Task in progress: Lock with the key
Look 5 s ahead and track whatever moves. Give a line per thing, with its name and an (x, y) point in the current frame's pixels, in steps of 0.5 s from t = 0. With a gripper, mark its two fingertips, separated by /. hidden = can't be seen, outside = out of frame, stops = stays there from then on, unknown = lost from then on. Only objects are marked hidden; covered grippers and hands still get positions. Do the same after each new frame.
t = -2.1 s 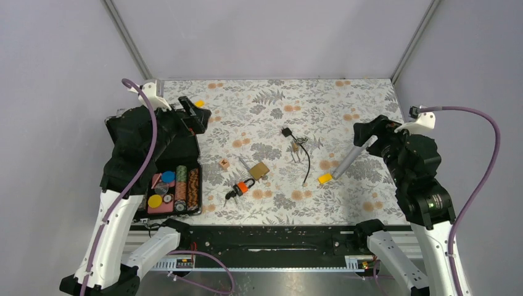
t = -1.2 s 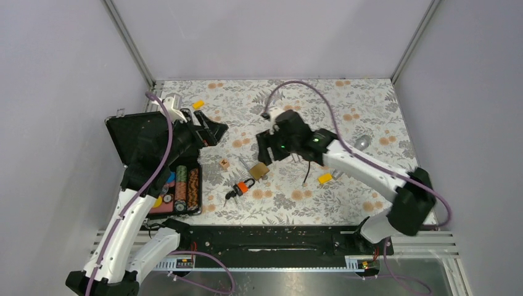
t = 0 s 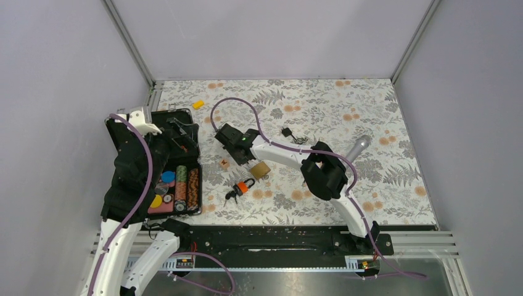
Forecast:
large brass padlock: (257, 168) (262, 155) (282, 136) (289, 134) (292, 130) (289, 143) (285, 153) (287, 159) (286, 156) (285, 149) (284, 148)
robot's left gripper: (172, 130)/(197, 123) (191, 128)/(214, 125) (253, 132)/(271, 140) (277, 132)/(300, 146) (290, 133)/(295, 135) (283, 146)/(287, 150) (283, 156)/(285, 160) (284, 162)/(286, 167) (287, 145)/(292, 165) (294, 146)/(296, 160) (292, 148)/(293, 157)
robot's right gripper: (245, 159)/(245, 159) (256, 128)/(256, 128) (289, 116)/(289, 116) (300, 115)/(301, 115) (303, 114)/(303, 114) (302, 120)/(323, 117) (292, 145)/(304, 136) (293, 147)/(293, 147) (298, 142)/(298, 142) (304, 132)/(304, 132) (303, 132)/(303, 131)

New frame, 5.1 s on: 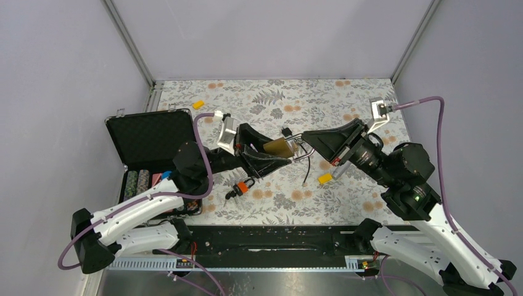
large brass padlock: (284, 148) (278, 143) (269, 139) (270, 152) (269, 150) (268, 147) (270, 142) (274, 136) (278, 138) (287, 161) (287, 183)
small metal key: hidden hidden hidden hidden hidden hidden hidden hidden hidden (278, 174) (276, 189)
robot's left gripper: (290, 147)/(291, 158) (287, 145)/(288, 149) (271, 140)/(272, 143) (274, 153)/(274, 157) (274, 153)/(274, 156) (273, 149)/(273, 152) (277, 147)/(277, 149) (282, 139)/(282, 141) (285, 138)/(285, 140) (282, 132)/(287, 152) (294, 158)/(292, 176)
robot's right gripper: (303, 131)/(303, 131) (300, 131)/(302, 130) (296, 149)/(309, 136) (289, 150)/(292, 147) (289, 149)/(289, 149) (286, 145)/(286, 145) (285, 139)/(285, 139) (285, 132)/(285, 132) (291, 133)/(291, 133) (301, 155)/(301, 155) (297, 175)/(297, 175)

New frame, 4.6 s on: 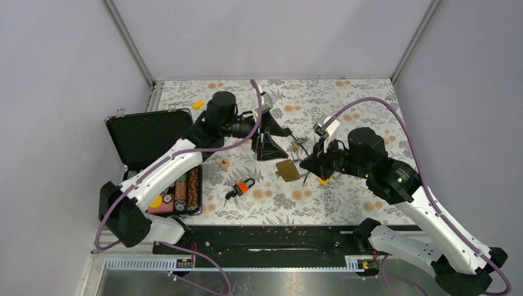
large brass padlock: (290, 169) (286, 188) (287, 186) (287, 184) (288, 181) (284, 153) (282, 129) (281, 121) (278, 125) (270, 131) (262, 122)
small metal key: (278, 174) (275, 195) (275, 193) hidden hidden hidden (283, 140) (283, 139) (282, 143) (276, 148) (266, 147)
robot's left gripper: (287, 135)/(289, 155) (293, 161)/(290, 180) (291, 146)/(293, 165) (293, 169)/(291, 184) (288, 182)/(288, 185) (285, 150)/(286, 152) (284, 124)/(285, 126) (282, 120)/(283, 123) (282, 120)/(283, 123) (270, 129)/(272, 132) (263, 126)/(264, 128)
robot's right gripper: (301, 163)/(301, 163) (296, 177)/(296, 176) (296, 176)/(296, 175) (295, 174)/(295, 174) (294, 172)/(295, 172) (294, 157)/(309, 141) (280, 146)/(288, 137) (279, 140)/(281, 135) (279, 139)/(279, 139) (274, 155)/(274, 155) (266, 153)/(266, 153)

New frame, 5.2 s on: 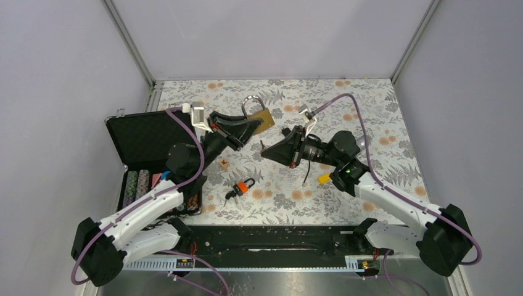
large brass padlock: (259, 117) (246, 105) (244, 133) (245, 141) stops
small long-shackle brass padlock: hidden hidden (295, 150) (295, 150) (295, 150) (295, 150) (295, 150) (295, 150) (294, 152) (284, 164) (284, 170)
small metal key: (262, 146) (264, 152) (265, 130) hidden hidden hidden hidden hidden hidden hidden hidden
robot's left gripper: (260, 116)/(261, 118) (246, 103)/(248, 104) (245, 132)/(249, 131) (244, 141)/(247, 140) (236, 139)/(248, 132) (226, 129)/(243, 121) (223, 129)/(241, 123) (225, 130)/(242, 124) (241, 131)/(257, 131) (257, 132)/(265, 143) (281, 159)/(279, 174)
robot's right gripper: (262, 153)/(262, 153) (262, 155)/(262, 155) (265, 135)/(265, 135) (257, 136)/(258, 136) (253, 141)/(259, 142) (270, 144)/(285, 145) (291, 149)/(301, 148) (296, 147)/(299, 146) (293, 148)/(295, 148) (281, 156)/(283, 155) (281, 172)/(282, 170)

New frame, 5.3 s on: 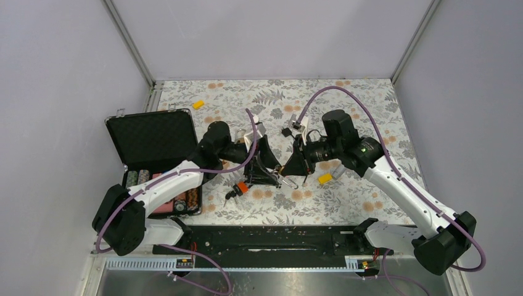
small long-shackle brass padlock: (284, 175) (284, 175) (287, 169) (281, 157) (276, 151) (274, 145) (275, 142) (277, 146) (281, 157) (285, 164) (289, 160)
robot's left gripper: (283, 170)/(279, 183) (283, 175)/(282, 179) (284, 167)/(284, 171) (279, 152)/(280, 157) (273, 149)/(274, 154) (271, 140)/(273, 144) (266, 130)/(275, 147) (252, 125)/(263, 149) (273, 142)/(276, 168) (284, 160)/(283, 173) (276, 156)/(277, 162)
robot's right gripper: (282, 173)/(282, 171) (281, 174)/(282, 172) (280, 174)/(283, 166) (281, 172)/(288, 157) (285, 164)/(290, 150) (281, 152)/(281, 151) (285, 152)/(285, 152) (288, 153)/(288, 153) (293, 165)/(293, 165) (298, 168)/(298, 168) (301, 167)/(301, 167)

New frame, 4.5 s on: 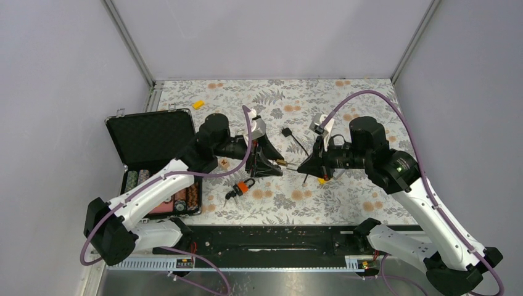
small long-shackle brass padlock: (285, 164) (289, 160) (288, 161) (287, 163) (285, 163) (285, 164) (285, 162) (284, 159) (283, 156) (281, 173) (281, 175)
robot's left gripper: (284, 160)/(283, 172) (275, 155)/(276, 161) (268, 137)/(274, 153) (283, 150)/(283, 168) (287, 160)/(286, 164) (286, 162)/(286, 165) (287, 162)/(286, 164) (288, 159)/(287, 161) (282, 145)/(284, 161) (286, 160)/(286, 174) (286, 177)/(286, 179)

